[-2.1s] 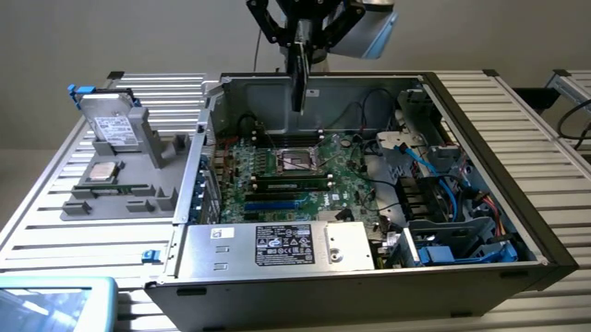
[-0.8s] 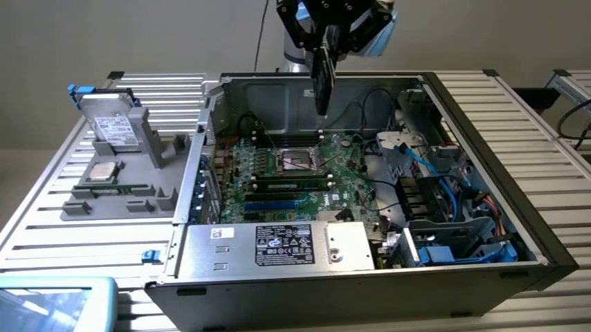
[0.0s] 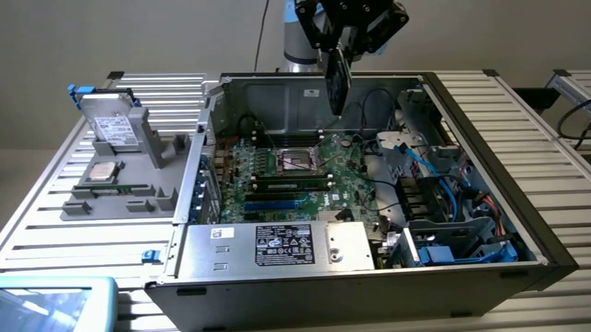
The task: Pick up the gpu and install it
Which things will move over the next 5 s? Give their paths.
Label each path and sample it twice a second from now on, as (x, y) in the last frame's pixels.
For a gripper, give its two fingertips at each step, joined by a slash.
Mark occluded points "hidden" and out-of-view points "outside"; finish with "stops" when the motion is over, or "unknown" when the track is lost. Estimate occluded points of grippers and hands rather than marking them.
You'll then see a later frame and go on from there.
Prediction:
graphics card: (336, 79) (337, 79) (335, 79) (334, 79) (332, 78) (330, 77) (328, 76) (326, 74) stops

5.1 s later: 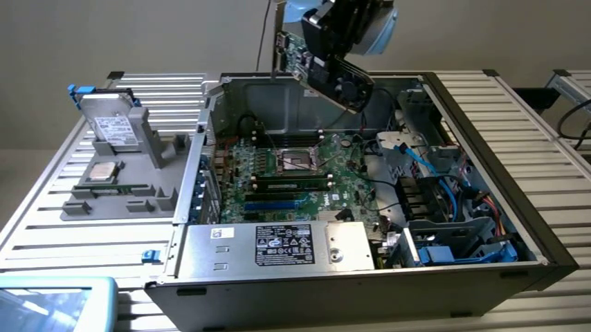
graphics card: (322, 73) (323, 74) (324, 75) (324, 75) (325, 76) (326, 77) (328, 79) (330, 82) stops
gripper: (328, 73)/(320, 77) (327, 73)/(320, 79) (328, 74)/(322, 80) (330, 75)/(326, 82) (332, 76)/(329, 83) (333, 77)/(331, 84) (335, 79)/(333, 86) (337, 81)/(336, 88) stops

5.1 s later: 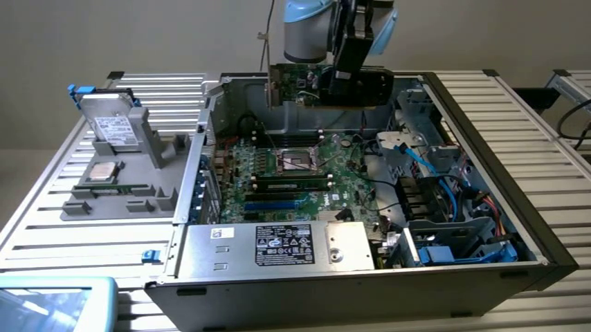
graphics card: (329, 85) (327, 88) (326, 92) (324, 95) (323, 98) (319, 101) (313, 103) (306, 106) (300, 108) stops
gripper: (336, 83)/(337, 90) (334, 84)/(335, 91) (334, 85)/(335, 92) (333, 90)/(334, 97) (330, 95)/(332, 102) (325, 99)/(326, 107) (317, 101)/(318, 108) (308, 105)/(308, 112) stops

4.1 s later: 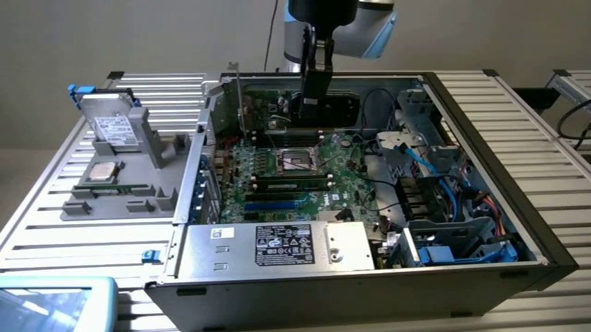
graphics card: (299, 109) (298, 109) (297, 110) (295, 111) (294, 114) (292, 117) (291, 120) (291, 124) (289, 128) (288, 133) (287, 138)
gripper: (306, 107)/(307, 114) (306, 107)/(306, 115) (303, 108)/(304, 115) (303, 109)/(303, 117) (302, 110)/(303, 118) (300, 115)/(300, 122) (299, 118)/(300, 125) (298, 122)/(298, 130) (296, 127)/(296, 134) (296, 131)/(296, 139) (295, 137)/(295, 145)

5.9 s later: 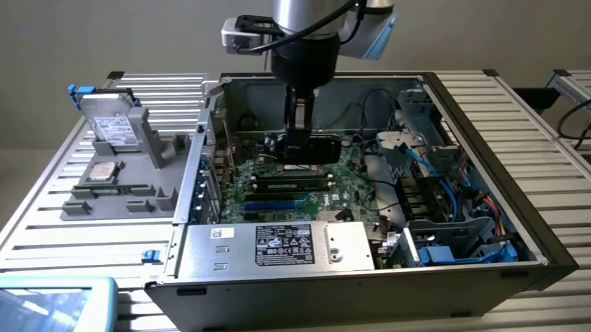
graphics card: (284, 148) (283, 152) (282, 157) (281, 161) (281, 164) (280, 165) (279, 165) (279, 166) stops
gripper: (292, 146)/(292, 154) (291, 151)/(291, 159) (289, 156)/(289, 165) (288, 159)/(288, 168) (287, 161)/(288, 170) (287, 162)/(287, 170) (286, 161)/(287, 170) (285, 161)/(286, 170) (285, 161)/(286, 170) (284, 161)/(284, 170) (283, 165)/(284, 174)

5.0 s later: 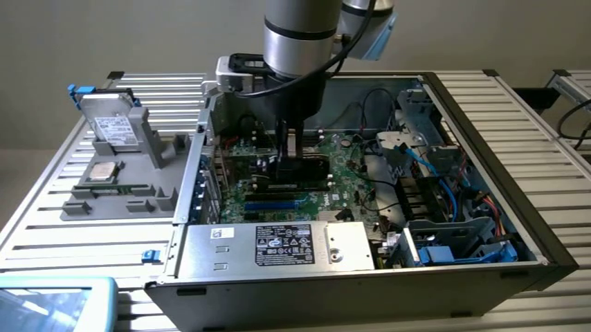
graphics card: (277, 170) (276, 174) (276, 177) (276, 179) (275, 182) (275, 184) stops
gripper: (283, 165)/(284, 174) (283, 169)/(284, 178) (283, 173)/(284, 181) (283, 176)/(283, 184) (282, 178)/(282, 187) (282, 181)/(282, 189) stops

